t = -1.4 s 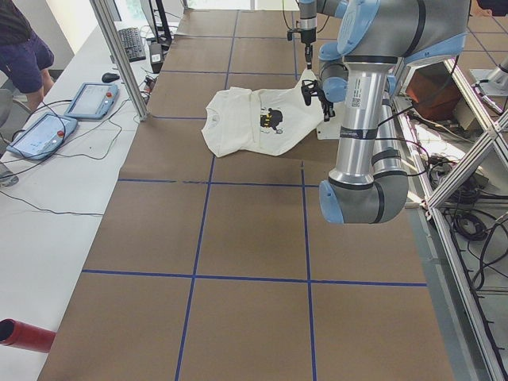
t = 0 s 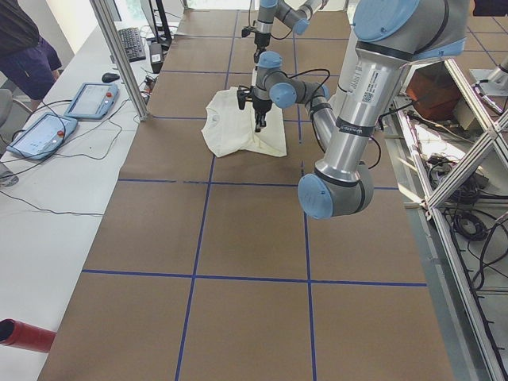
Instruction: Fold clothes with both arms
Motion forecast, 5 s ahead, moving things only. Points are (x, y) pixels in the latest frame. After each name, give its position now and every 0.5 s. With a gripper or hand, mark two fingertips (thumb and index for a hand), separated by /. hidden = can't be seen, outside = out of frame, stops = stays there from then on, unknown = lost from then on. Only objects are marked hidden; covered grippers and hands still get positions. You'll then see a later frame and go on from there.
cream T-shirt with black print: (245, 123) (242, 122) (239, 122) (237, 122) stops
reacher stick with green handle: hidden (41, 23) (37, 31) (31, 43) (27, 47) (25, 50) (22, 53) (27, 53) (31, 55) (33, 58) (35, 59)
human hand on the left: outside (25, 34)/(25, 40) (19, 50)/(18, 56) (8, 77)/(7, 84) (10, 78)/(9, 85) (13, 77)/(11, 84) (16, 76)/(13, 84) outside outside outside outside
human hand on the right: outside (63, 13)/(72, 16) (55, 20)/(62, 22) (40, 30)/(46, 32) (37, 31)/(43, 33) (35, 31)/(40, 34) (32, 32)/(38, 34) (36, 41)/(44, 42) (40, 49)/(48, 49) (43, 52)/(50, 53) (47, 52)/(54, 54)
robot's left gripper: (255, 132)/(255, 132) (240, 137)/(240, 136) (223, 146)/(223, 145) (215, 148)/(215, 147) (212, 147)/(212, 147) (209, 148)/(209, 148) (209, 147)/(208, 146) (209, 147)/(208, 146) (210, 150)/(208, 140) (211, 146)/(208, 132) (212, 144)/(209, 129)
robot's right gripper: (255, 71)/(255, 71) (236, 72)/(236, 72) (226, 76)/(226, 76) (223, 79)/(223, 78) (223, 79)/(223, 79) (222, 78)/(222, 78) (222, 79)/(222, 79) (222, 80)/(222, 79) (221, 81)/(228, 74) (249, 85)/(255, 78) (263, 90)/(267, 83)

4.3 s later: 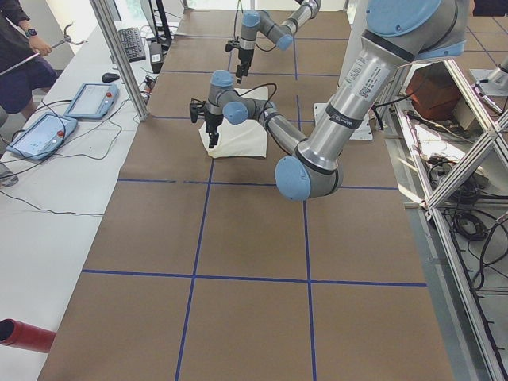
cream T-shirt with black print: (235, 123) (235, 123) (235, 123) (236, 123) (246, 118) (269, 108) (276, 106) stops
reacher stick with green handle: (32, 57) (34, 58) (37, 60) (41, 59) (43, 58) (43, 59) (41, 58) (39, 57) (37, 56) (40, 58) (44, 60)
human hand on the right: (41, 52)/(48, 52) (45, 52)/(53, 53) (50, 52)/(57, 54) (52, 52)/(59, 55) (52, 53)/(59, 55) (51, 53)/(57, 56) (47, 51)/(53, 54) (43, 49)/(49, 52) (39, 46)/(45, 49) (46, 50)/(52, 53) (52, 53)/(59, 56)
robot's left gripper: (211, 148)/(208, 134) (212, 144)/(209, 129) (212, 144)/(209, 129) (212, 143)/(209, 129) (212, 143)/(209, 128) (213, 141)/(209, 126) (219, 138)/(215, 124) (250, 135)/(243, 122) (269, 139)/(260, 129) (277, 145)/(269, 136) (280, 145)/(273, 138)
robot's right gripper: (237, 83)/(243, 76) (260, 87)/(265, 80) (264, 92)/(268, 85) (266, 91)/(267, 90) (277, 85)/(277, 85) (310, 82)/(310, 82) (321, 84)/(321, 79) (299, 73)/(302, 68) (287, 67)/(291, 64) stops

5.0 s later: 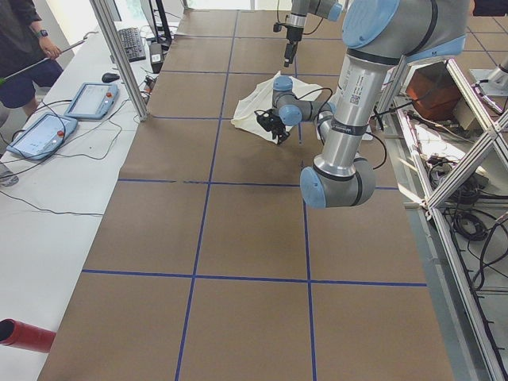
cream T-shirt with black print: (277, 106) (275, 107) (268, 111) (257, 116) (249, 119) (242, 122) stops
human hand on the left: outside outside (21, 79)/(21, 87) outside outside outside outside (13, 85)/(10, 91) (10, 85)/(8, 91) (8, 84)/(5, 90) outside
human hand on the right: (52, 53)/(59, 56) (51, 52)/(57, 55) (43, 48)/(48, 51) (40, 48)/(45, 51) (47, 52)/(53, 55) (51, 55)/(58, 57) (48, 51)/(53, 54) (45, 48)/(49, 51) (46, 49)/(51, 52) stops
robot's left gripper: (280, 145)/(273, 138) (276, 142)/(276, 141) (254, 143)/(254, 143) (222, 144)/(222, 143) (201, 136)/(201, 136) (194, 139)/(194, 138) (194, 141)/(190, 129) (205, 142)/(201, 127) (220, 135)/(217, 120) (229, 134)/(227, 118) (231, 133)/(228, 117)
robot's right gripper: (286, 68)/(290, 64) (286, 68)/(290, 64) (286, 67)/(290, 64) (285, 69)/(289, 66) (284, 71)/(288, 67) (283, 72)/(288, 68) (280, 75)/(284, 71) (273, 87)/(276, 81) (269, 101)/(269, 91) (273, 108)/(272, 97) (280, 109)/(277, 96)

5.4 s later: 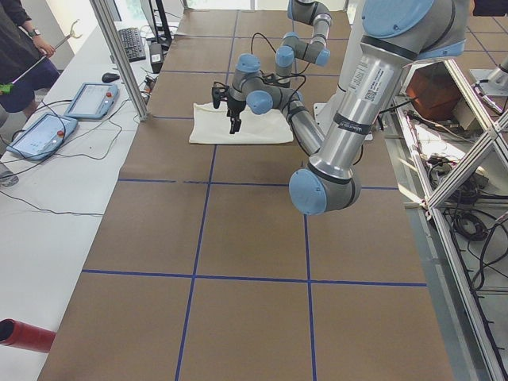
reacher stick with green handle: (40, 60) (43, 60) (45, 59) (45, 59) (42, 61) (39, 65) (14, 97) (12, 102) stops
robot's left gripper: (231, 133)/(229, 117) (232, 133)/(229, 117) (234, 133)/(231, 117) (239, 132)/(235, 117) (239, 133)/(236, 117) (249, 136)/(243, 120) (281, 141)/(270, 128) (291, 143)/(280, 132) (292, 143)/(283, 134) (293, 141)/(287, 136) (290, 139)/(290, 139)
robot's right gripper: (282, 109)/(279, 97) (282, 108)/(279, 96) (280, 105)/(277, 92) (276, 98)/(274, 85) (265, 94)/(263, 82) (262, 93)/(260, 82) stops

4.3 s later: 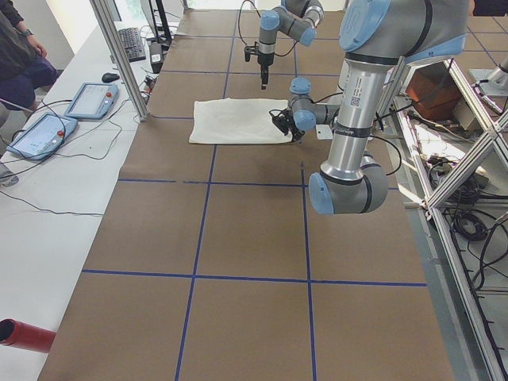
robot's left gripper: (293, 142)/(286, 135) (291, 140)/(289, 138) (291, 137)/(291, 137) (293, 132)/(293, 132) (294, 132)/(293, 131) (294, 130)/(293, 130) (294, 129)/(293, 128) stops
robot's right gripper: (263, 89)/(263, 79) (264, 89)/(263, 79) (265, 91)/(265, 81) (277, 102)/(281, 92) (283, 109)/(289, 100) (285, 112)/(291, 102) (285, 112)/(291, 102) (285, 112)/(290, 103) (285, 111)/(288, 107) (285, 108)/(285, 108) (286, 104)/(286, 104)

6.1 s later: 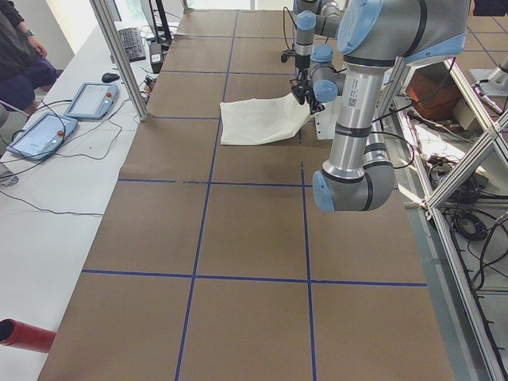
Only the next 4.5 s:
cream T-shirt with black print: (264, 119) (257, 119) (251, 120) (245, 120) (240, 121) stops
reacher stick with green handle: (8, 105) (17, 81) (26, 57) (35, 33) (41, 30) (46, 30) (51, 30) (52, 38) (51, 50) (49, 62)
human hand on the left: outside outside outside (37, 60)/(37, 67) (38, 64)/(39, 72) (25, 76)/(25, 82) (10, 89)/(9, 95) (5, 93)/(4, 98) (6, 90)/(7, 95) (7, 88)/(9, 93)
human hand on the right: (40, 53)/(46, 58) (40, 45)/(46, 50) (39, 37)/(46, 43) (39, 28)/(46, 35) (42, 24)/(46, 31) (47, 30)/(49, 37) (52, 37)/(53, 45) (51, 43)/(53, 50) (47, 47)/(50, 53) (42, 51)/(47, 56)
robot's left gripper: (312, 114)/(311, 114) (288, 109)/(288, 108) (258, 111)/(258, 111) (233, 122)/(233, 121) (214, 129)/(213, 126) (207, 136)/(204, 121) (220, 137)/(217, 120) (235, 130)/(233, 113) (238, 131)/(237, 114) (244, 131)/(243, 114)
robot's right gripper: (301, 93)/(301, 93) (277, 88)/(277, 88) (255, 93)/(255, 92) (238, 102)/(238, 102) (225, 100)/(228, 98) (216, 92)/(224, 84) (211, 82)/(219, 75) (211, 72)/(218, 64) stops

